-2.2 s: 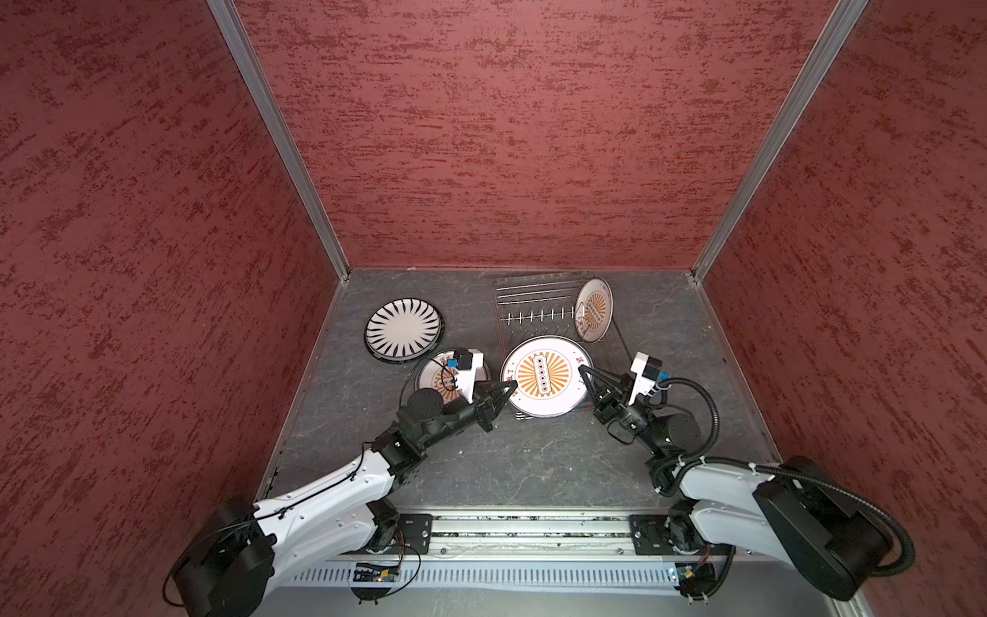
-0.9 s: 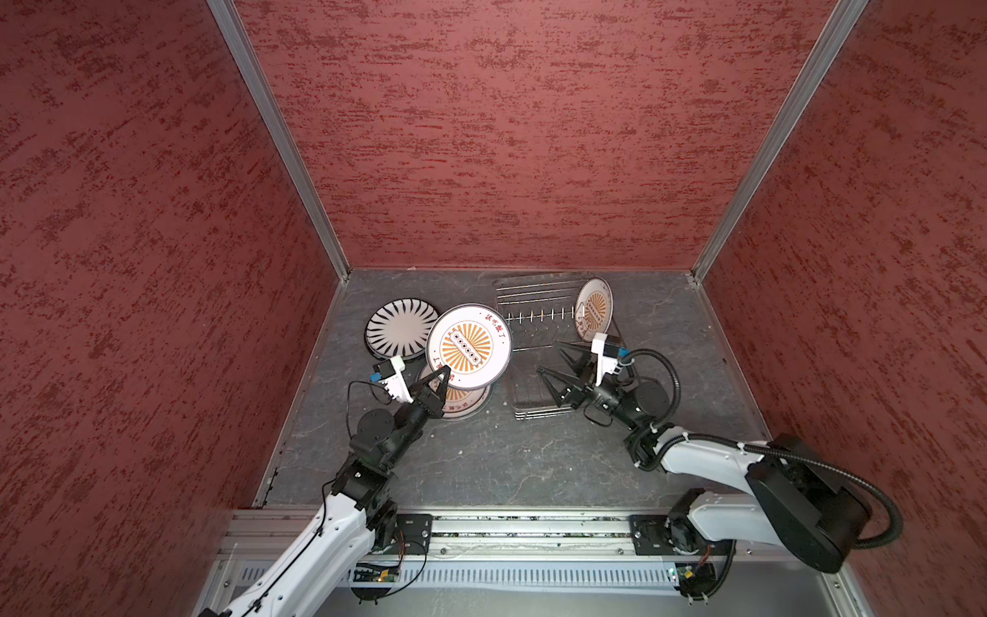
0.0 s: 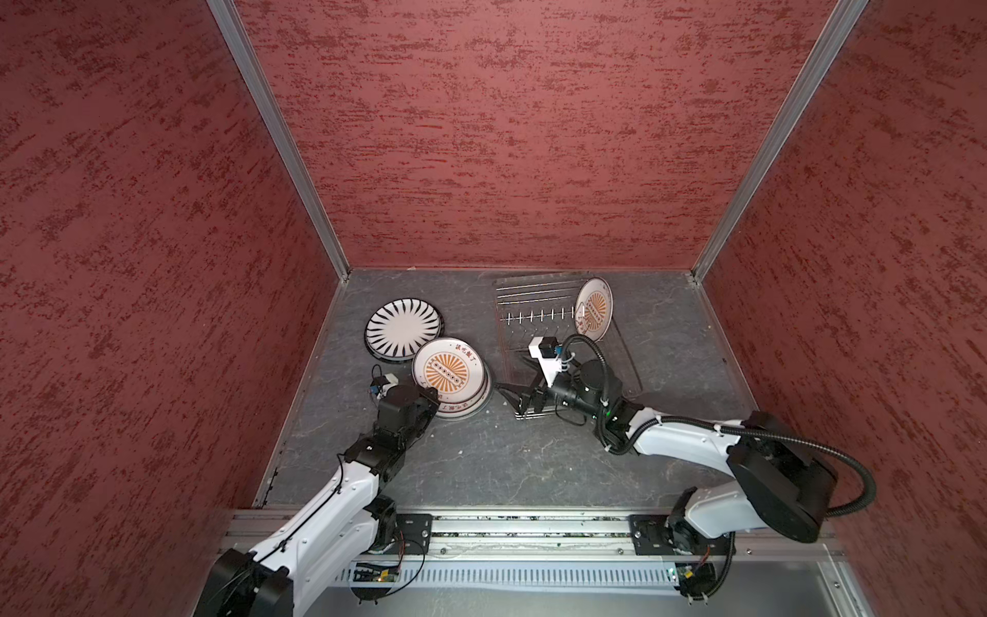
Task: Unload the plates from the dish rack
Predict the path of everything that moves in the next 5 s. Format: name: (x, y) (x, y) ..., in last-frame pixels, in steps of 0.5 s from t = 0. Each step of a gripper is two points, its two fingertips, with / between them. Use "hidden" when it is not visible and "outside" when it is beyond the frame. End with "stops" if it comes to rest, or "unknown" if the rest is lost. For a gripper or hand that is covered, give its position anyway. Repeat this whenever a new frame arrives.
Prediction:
robot's left gripper: (435, 391)/(435, 390) (439, 394)/(440, 393) (438, 400)/(443, 391) (430, 404)/(440, 385) (425, 405)/(436, 386) (419, 407)/(434, 381) (417, 393)/(440, 372) (454, 379)/(479, 381) (471, 379)/(494, 390) stops
robot's right gripper: (494, 386)/(513, 356) (493, 391)/(512, 361) (493, 393)/(512, 364) (492, 391)/(512, 362) (491, 388)/(512, 360) (492, 386)/(513, 359) (504, 369)/(530, 348) (531, 334)/(568, 326) (582, 302)/(618, 305) (603, 285)/(624, 289) (604, 295)/(615, 296)

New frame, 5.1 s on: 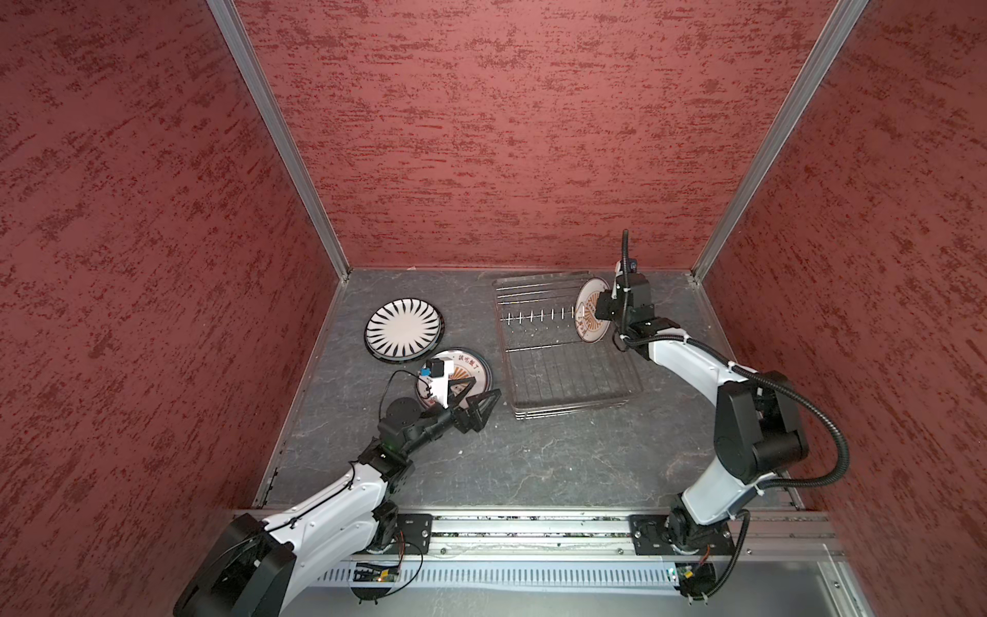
white plate with orange sunburst: (594, 310) (592, 310) (593, 308) (597, 305) (610, 301) (594, 311) (567, 334) (545, 359) (538, 372) (530, 381) (518, 373)
robot's left gripper: (476, 380)/(500, 392) (476, 381)/(499, 393) (475, 380)/(498, 391) (473, 379)/(497, 389) (470, 376)/(495, 387) (468, 379)/(493, 389) (471, 384)/(490, 408) (487, 390)/(507, 413) (503, 383)/(516, 399) (511, 388)/(513, 390) (512, 391)/(513, 392)
robot's right gripper: (604, 294)/(613, 296) (603, 298)/(610, 299) (603, 298)/(606, 299) (605, 295)/(608, 295) (627, 292)/(630, 292) (609, 303)/(612, 303) (585, 327)/(587, 326) (564, 346)/(565, 344) (554, 361)/(555, 359) stops

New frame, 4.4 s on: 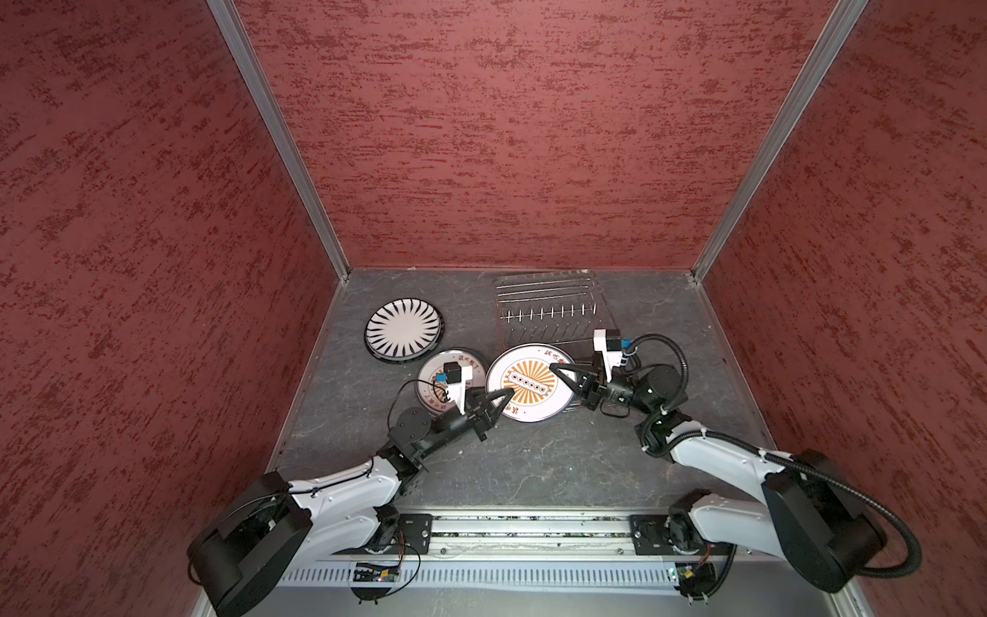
white plate with orange sunburst: (532, 383) (520, 374) (508, 366) (492, 358) (474, 366) (455, 375) (451, 378) stops
robot's left gripper: (510, 387)/(513, 391) (512, 390)/(513, 391) (504, 385)/(506, 386) (476, 372)/(477, 373) (447, 378)/(448, 377) (443, 389)/(444, 388) (441, 397)/(442, 395) (440, 394)/(442, 391) (437, 398)/(445, 387) (424, 400)/(438, 383) (416, 400)/(431, 382)
robot's right gripper: (550, 366)/(550, 363) (548, 365)/(549, 363) (539, 379)/(549, 352) (541, 366)/(557, 344) (516, 370)/(537, 346) (494, 387)/(515, 359) (487, 396)/(508, 367) stops

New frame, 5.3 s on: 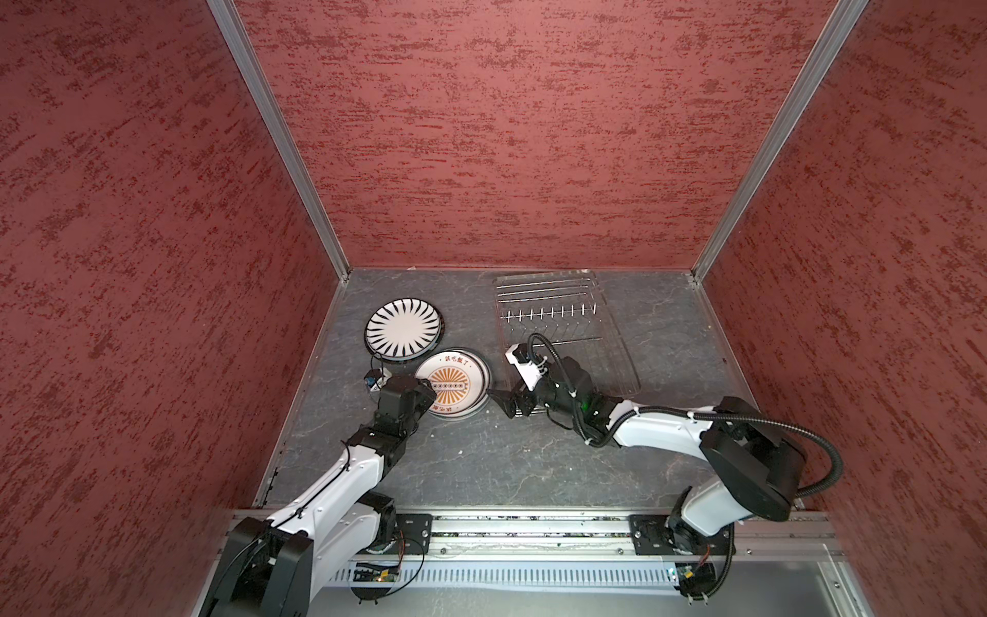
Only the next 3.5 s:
robot's left gripper: (415, 396)/(428, 381) (420, 397)/(431, 386) (424, 396)/(436, 385) (412, 388)/(437, 364) (393, 338)/(423, 318) (353, 352)/(390, 331) (357, 359)/(393, 344) (364, 349)/(400, 337)
robot's right gripper: (486, 392)/(510, 364) (488, 390)/(512, 363) (488, 390)/(513, 363) (499, 384)/(527, 359) (593, 301)/(630, 303) (654, 324)/(693, 337) (652, 343)/(691, 353) (650, 344)/(687, 352)

